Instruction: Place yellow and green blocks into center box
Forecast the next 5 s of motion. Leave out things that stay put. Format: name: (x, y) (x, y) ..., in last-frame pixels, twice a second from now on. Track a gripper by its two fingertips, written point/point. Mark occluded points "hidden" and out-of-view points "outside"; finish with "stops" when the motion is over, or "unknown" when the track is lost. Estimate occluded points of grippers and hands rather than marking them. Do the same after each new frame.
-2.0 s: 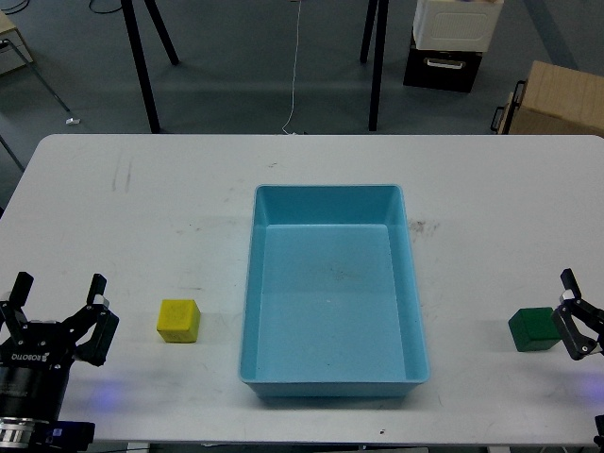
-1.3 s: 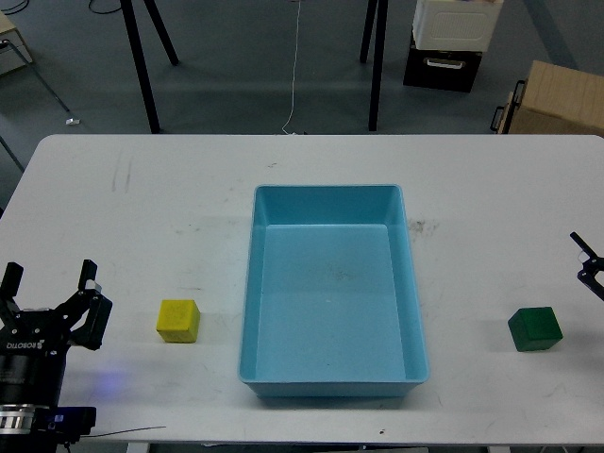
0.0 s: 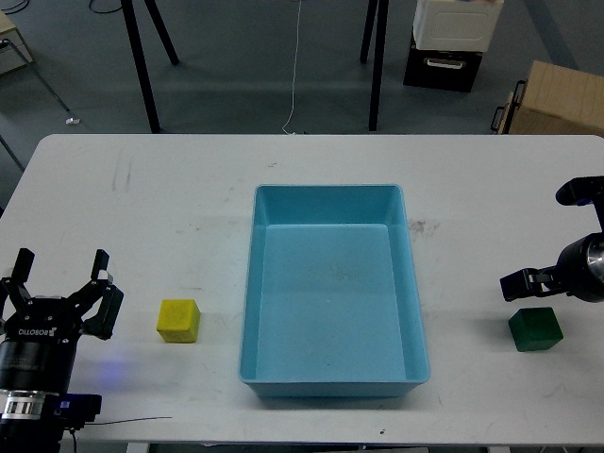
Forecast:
green block: (535, 329) (528, 322) (521, 315) (405, 198) (370, 239) (335, 280) (330, 286) stops
left gripper: (26, 250)/(102, 252) (32, 252)/(106, 254) (37, 254)/(110, 256) (44, 256)/(117, 259) (44, 257)/(117, 260) (44, 258)/(117, 260) (46, 247)/(118, 250) (48, 239)/(121, 243) (39, 240)/(108, 242) (0, 240)/(53, 240) outside
right gripper: (505, 292)/(512, 280) (501, 298)/(509, 287) (498, 304)/(506, 294) (385, 176)/(393, 167) (355, 146)/(363, 129) (325, 115)/(333, 92) (455, 74)/(506, 25) (562, 135)/(602, 112) (601, 240)/(602, 238) (602, 228)/(602, 225) (602, 237)/(602, 234)

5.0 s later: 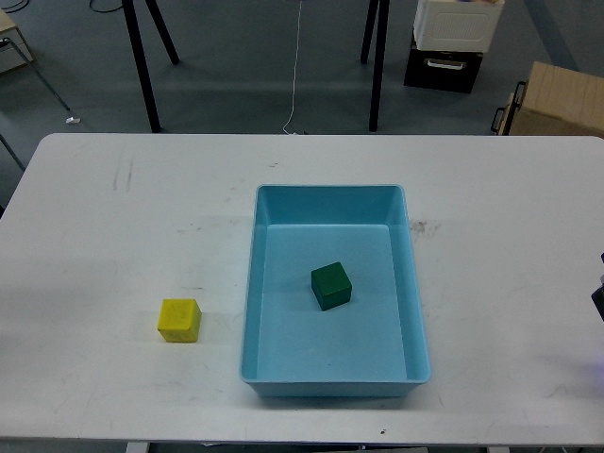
yellow block: (178, 321) (178, 321) (178, 321) (178, 318) (174, 296) (170, 274) (222, 219) (331, 244) (330, 258) (336, 276) (338, 277)
left gripper: outside (117, 36)/(131, 106) (181, 225)/(194, 244) (182, 284)/(189, 299) (183, 272)/(189, 286) (184, 260)/(190, 272) (238, 209)/(247, 222) (352, 235)/(360, 251) (376, 190)/(384, 207) (418, 126)/(424, 146) (185, 3)/(228, 24)
right gripper: (602, 238)/(602, 235) (602, 224)/(602, 222) (602, 223)/(602, 220) (602, 228)/(602, 225) (602, 231)/(602, 228) (602, 234)/(602, 231) (602, 237)/(602, 234) outside outside outside outside

